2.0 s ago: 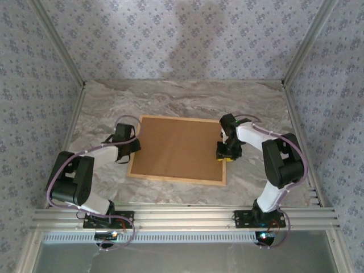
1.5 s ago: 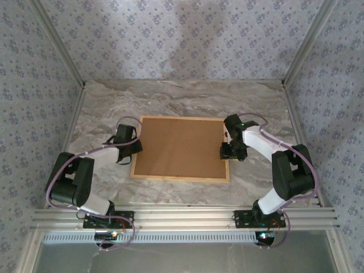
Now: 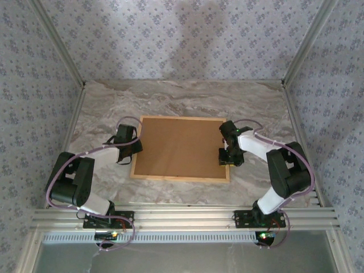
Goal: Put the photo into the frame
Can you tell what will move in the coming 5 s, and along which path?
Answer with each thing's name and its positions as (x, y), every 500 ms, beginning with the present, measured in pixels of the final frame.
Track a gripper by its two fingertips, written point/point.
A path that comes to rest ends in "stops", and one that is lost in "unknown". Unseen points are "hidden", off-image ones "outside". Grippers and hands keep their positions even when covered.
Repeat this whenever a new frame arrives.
robot's left gripper: (136, 147)/(139, 146) (136, 146)/(139, 145) (131, 149)/(143, 145) (130, 145)/(142, 141) (132, 130)/(137, 129) (135, 131)/(141, 129) (137, 134)/(143, 132) (138, 134)/(144, 133) stops
robot's right gripper: (222, 165)/(229, 165) (223, 161)/(231, 161) (225, 146)/(233, 148) (227, 146)/(231, 146) stops

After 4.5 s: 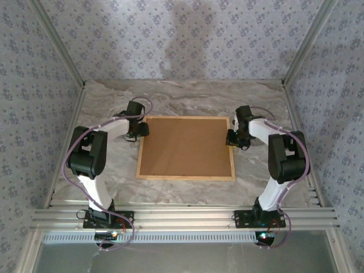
robot's left gripper: (138, 134)/(146, 133) (136, 134)/(147, 133) (136, 134)/(145, 133) (137, 136)/(145, 135) (139, 138)/(144, 137) (139, 138)/(144, 137) (140, 139)/(146, 137) (136, 139)/(145, 137) (134, 139)/(140, 138) (135, 140)/(141, 138) (135, 138)/(143, 136)

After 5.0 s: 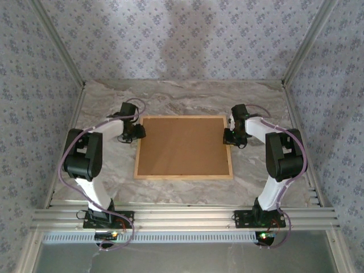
robot's left gripper: (135, 138)/(143, 136) (135, 136)/(144, 134) (128, 134)/(141, 132) (129, 153)/(137, 151) (130, 155)/(137, 154) (131, 155)/(139, 154) (131, 155)/(141, 155) (129, 155)/(141, 155) (131, 154)/(143, 153) (134, 153)/(146, 151) (132, 152)/(145, 150)

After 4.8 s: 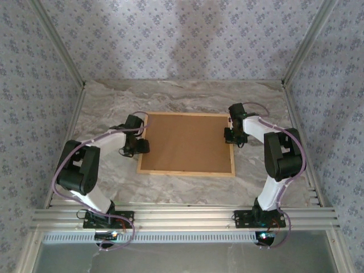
wooden picture frame with photo: (188, 144) (182, 144) (177, 143) (173, 141) (171, 140) (171, 138) (170, 136) (169, 132) (167, 132) (166, 131) (164, 130)
robot's left gripper: (134, 152)/(146, 150) (132, 143)/(145, 140) (173, 148)/(182, 157) (185, 159)/(187, 170) (189, 164)/(189, 167) (189, 163)/(190, 165) (190, 159)/(191, 160) (188, 153)/(192, 164) (179, 150)/(182, 165) (180, 152)/(180, 158) (179, 149)/(180, 152)
robot's right gripper: (228, 142)/(231, 142) (223, 142)/(227, 142) (208, 128)/(214, 129) (215, 137)/(224, 139) (215, 141)/(226, 144) (212, 147)/(223, 151) (212, 149)/(219, 153) (213, 147)/(216, 149) (211, 147)/(214, 150) (209, 148)/(212, 151) (214, 136)/(221, 143)

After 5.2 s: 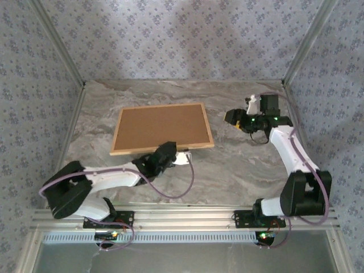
wooden picture frame with photo: (163, 129) (150, 110) (151, 115) (154, 121) (147, 106) (163, 86) (185, 106) (182, 126) (182, 129) (190, 134) (195, 134)
robot's left gripper: (175, 144)/(176, 147) (153, 117)/(155, 120) (156, 116)/(157, 120) (157, 121)/(158, 125) (150, 95)/(152, 98) (147, 65)/(151, 66) (157, 83)/(159, 81) (153, 107)/(154, 105) (151, 113)/(152, 109) (154, 125)/(158, 118) (151, 116)/(158, 108)
robot's right gripper: (224, 119)/(232, 124) (216, 98)/(227, 93) (197, 109)/(205, 92) (193, 123)/(198, 105) (211, 97)/(222, 86) (220, 96)/(232, 94) (222, 103)/(234, 105) (220, 114)/(232, 119) (219, 116)/(231, 121) (219, 123)/(231, 127) (220, 124)/(233, 128)

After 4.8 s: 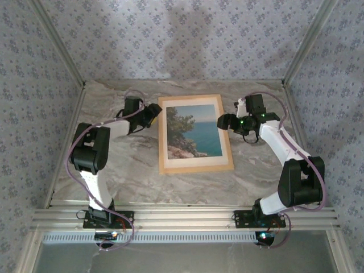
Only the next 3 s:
robot's left gripper: (155, 118)/(161, 110) (132, 108)/(145, 102) (94, 126)/(113, 119) (91, 135)/(110, 129) (97, 133)/(116, 128) (104, 131)/(123, 129) (106, 131)/(124, 129)
robot's right gripper: (218, 125)/(231, 128) (230, 120)/(246, 123) (247, 118)/(268, 121) (245, 127)/(265, 130) stops

